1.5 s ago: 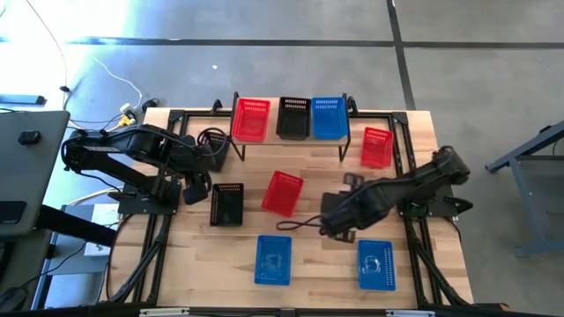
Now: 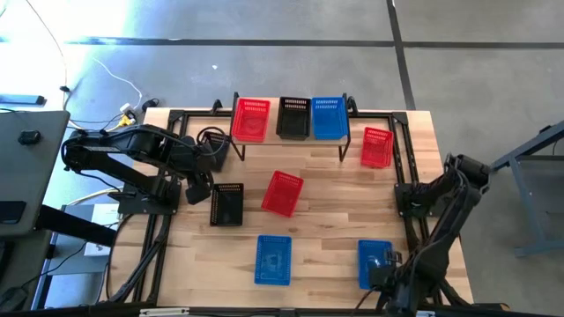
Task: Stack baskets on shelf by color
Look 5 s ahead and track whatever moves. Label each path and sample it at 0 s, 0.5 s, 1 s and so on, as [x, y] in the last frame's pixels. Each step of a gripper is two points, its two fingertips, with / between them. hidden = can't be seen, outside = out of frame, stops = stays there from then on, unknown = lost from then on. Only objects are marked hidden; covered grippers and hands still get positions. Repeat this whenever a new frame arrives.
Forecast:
blue plastic basket: [376, 265] [374, 263] [371, 261] [366, 252] [352, 213] [338, 175] [327, 137] [330, 112] [331, 111] [331, 113] [331, 115]
robot's right gripper: [383, 296]/[382, 286] [383, 294]/[382, 285] [382, 290]/[382, 289] [370, 285]/[370, 285] [350, 257]/[350, 257] [338, 204]/[338, 204] [332, 159]/[332, 159] [342, 131]/[342, 131] [341, 129]/[341, 129] stops

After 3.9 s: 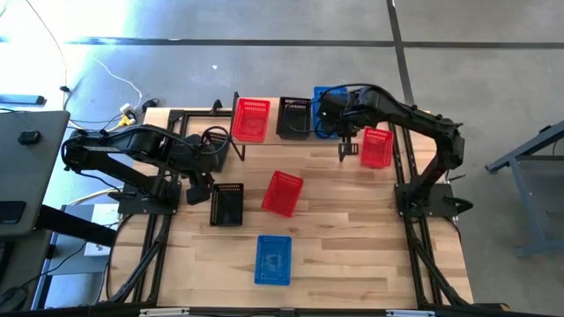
robot's left gripper: [213, 172]/[214, 181] [213, 171]/[214, 180] [213, 171]/[214, 180] [213, 171]/[214, 180] [214, 177]/[216, 186] [217, 197]/[217, 206] [216, 205]/[215, 214] [216, 205]/[216, 214] [216, 205]/[216, 214] [214, 208]/[213, 217] [210, 205]/[209, 214]
robot's right gripper: [341, 129]/[341, 129] [340, 129]/[340, 129] [341, 130]/[341, 127] [338, 137]/[339, 132] [331, 134]/[334, 129] [325, 142]/[328, 137] [314, 163]/[318, 159] [298, 180]/[302, 176] [281, 202]/[284, 197] [277, 213]/[279, 208] [279, 219]/[280, 214]

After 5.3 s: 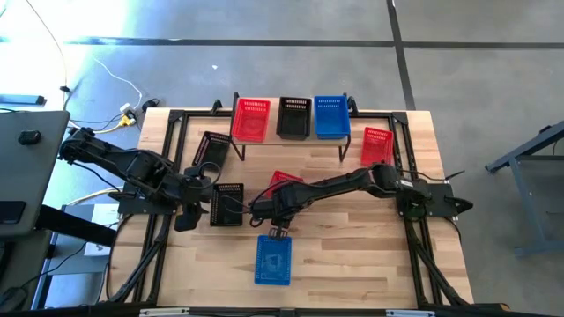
red plastic basket: [282, 194] [274, 193] [267, 193] [259, 192] [253, 164] [247, 136] [252, 107] [253, 109] [254, 109] [254, 109] [252, 117]
robot's left gripper: [209, 204]/[208, 213] [208, 203]/[207, 212] [208, 203]/[207, 212] [209, 201]/[208, 210] [211, 196]/[210, 204] [211, 191]/[211, 200] [211, 188]/[213, 197] [212, 184]/[214, 192] stops
robot's right gripper: [280, 220]/[281, 215] [284, 217]/[284, 216] [281, 221]/[281, 221] [267, 212]/[267, 212] [261, 196]/[261, 196] [256, 159]/[256, 159] [257, 133]/[257, 133] [260, 133]/[260, 133] [261, 132]/[261, 132] [261, 130]/[261, 129] [259, 128]/[260, 123]

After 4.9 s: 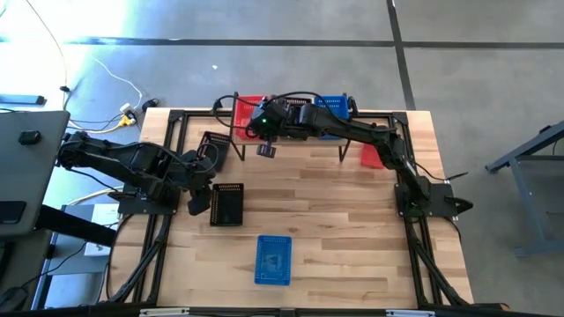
black plastic basket: [227, 204] [227, 204] [227, 204] [227, 204] [227, 204] [227, 204] [227, 204] [226, 205] [228, 210] [240, 208] [247, 196]
robot's left gripper: [212, 184]/[214, 192] [211, 184]/[213, 192] [209, 186]/[211, 195] [211, 200]/[211, 208] [204, 205]/[208, 211] [205, 206]/[212, 209] [207, 202]/[214, 204] [210, 201]/[216, 202] [217, 205]/[218, 205] [230, 203]/[230, 203] [236, 194]/[236, 194]
robot's right gripper: [259, 129]/[260, 124] [259, 127]/[261, 122] [266, 120]/[269, 115] [278, 125]/[281, 120] [280, 142]/[283, 138] [279, 150]/[282, 145] [280, 154]/[282, 149] [281, 155]/[282, 149] [281, 175]/[280, 170] [274, 199]/[273, 194] [262, 222]/[260, 216]

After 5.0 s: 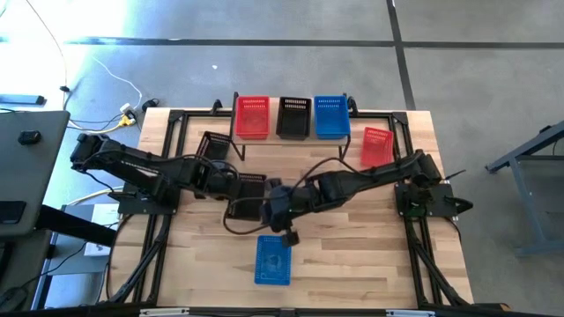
black plastic basket: [247, 196] [247, 196] [254, 192] [261, 188] [266, 184] [270, 184] [279, 187] [287, 190] [288, 175] [294, 131] [298, 103]
robot's left gripper: [236, 194]/[236, 194] [235, 194]/[235, 194] [244, 189]/[244, 189] [252, 185]/[252, 185] [255, 183]/[255, 183] [253, 184]/[258, 184] [253, 181]/[257, 184] [249, 177]/[251, 181] [237, 168]/[239, 173] [236, 160]/[238, 165] [233, 147]/[236, 152]
robot's right gripper: [262, 222]/[260, 216] [260, 226]/[258, 221] [258, 226]/[255, 216] [267, 214]/[266, 205] [271, 205]/[271, 204] [274, 207]/[274, 207] [285, 209]/[285, 209] [287, 207]/[287, 207] [287, 193]/[287, 193] [295, 154]/[295, 154] [300, 128]/[300, 128]

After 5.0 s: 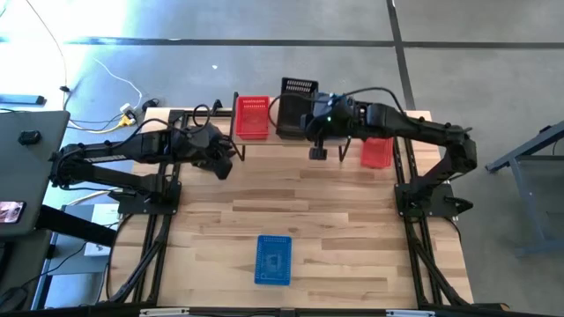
black plastic basket: [298, 103] [294, 108] [293, 110] [294, 110] [293, 115] stops
robot's left gripper: [233, 147]/[236, 152] [231, 143]/[235, 147] [231, 142]/[235, 146] [231, 142]/[235, 146] [231, 142]/[235, 146] [232, 146]/[235, 150] [229, 150]/[232, 155] [228, 164]/[230, 169] [228, 176]/[229, 181] [226, 181]/[228, 186] [224, 186]/[225, 191]
robot's right gripper: [300, 128]/[300, 128] [295, 132]/[295, 132] [295, 131]/[295, 131] [296, 130]/[296, 130] [295, 131]/[296, 125] [295, 140]/[296, 134] [288, 174]/[291, 168] [290, 206]/[294, 202] [294, 226]/[298, 222] [294, 237]/[299, 235] [288, 255]/[293, 253]

